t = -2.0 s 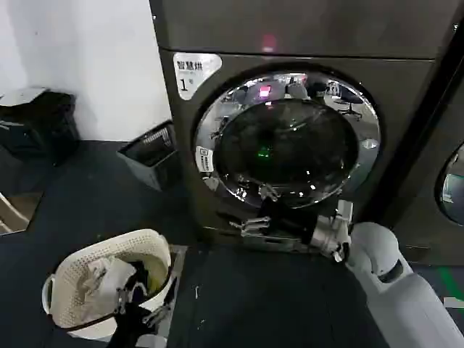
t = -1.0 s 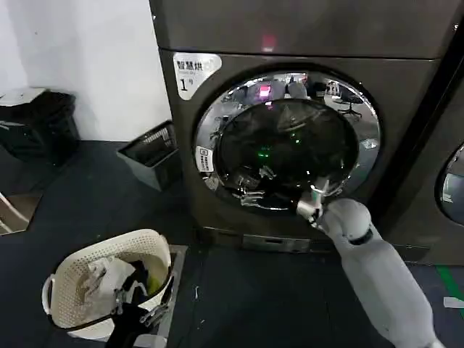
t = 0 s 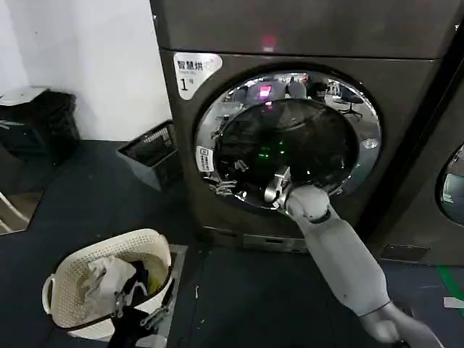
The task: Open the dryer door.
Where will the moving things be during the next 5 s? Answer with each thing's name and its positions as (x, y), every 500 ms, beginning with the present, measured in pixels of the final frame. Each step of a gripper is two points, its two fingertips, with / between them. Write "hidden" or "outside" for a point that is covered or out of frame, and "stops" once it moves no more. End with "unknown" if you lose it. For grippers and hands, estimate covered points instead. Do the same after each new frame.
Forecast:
round chrome-rimmed glass dryer door: (287, 139) (287, 139) (287, 145) (288, 157) (293, 174) (300, 185) (310, 196) (321, 206) (336, 215) (375, 227) (401, 231)
left gripper: (135, 276)/(174, 279) (136, 272)/(176, 277) (132, 266)/(168, 271) (130, 251)/(161, 260) (133, 233)/(159, 242) (151, 221)/(177, 230) (193, 206)/(210, 220) (229, 204)/(250, 225) (273, 218)/(286, 248) (316, 227)/(329, 261) (346, 230)/(359, 265)
right gripper: (219, 158)/(200, 178) (216, 158)/(198, 180) (215, 169)/(199, 194) (221, 195)/(211, 227) (233, 221)/(231, 262) (257, 234)/(254, 281) (284, 241)/(291, 288) (388, 204)/(374, 232) outside outside outside

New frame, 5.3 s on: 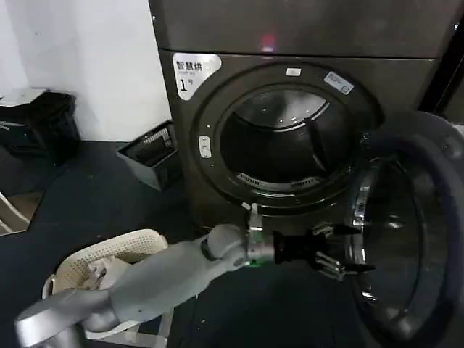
round chrome-rimmed glass dryer door: (413, 232) (426, 231) (437, 226) (445, 219) (448, 210) (449, 206) stops
left gripper: (361, 231)/(376, 268) (383, 230)/(400, 267) (405, 226)/(424, 262) (413, 209)/(436, 241) (408, 187)/(434, 218) (374, 172)/(400, 199) (311, 170)/(336, 198) (245, 183)/(264, 211) (183, 211)/(195, 238) (128, 234)/(135, 264) (112, 242)/(115, 271)

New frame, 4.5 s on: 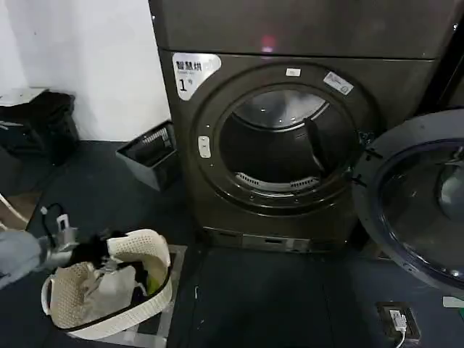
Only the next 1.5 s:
left gripper: (128, 234)/(135, 264) (112, 242)/(115, 271) (104, 247)/(103, 275) (100, 248)/(97, 278)

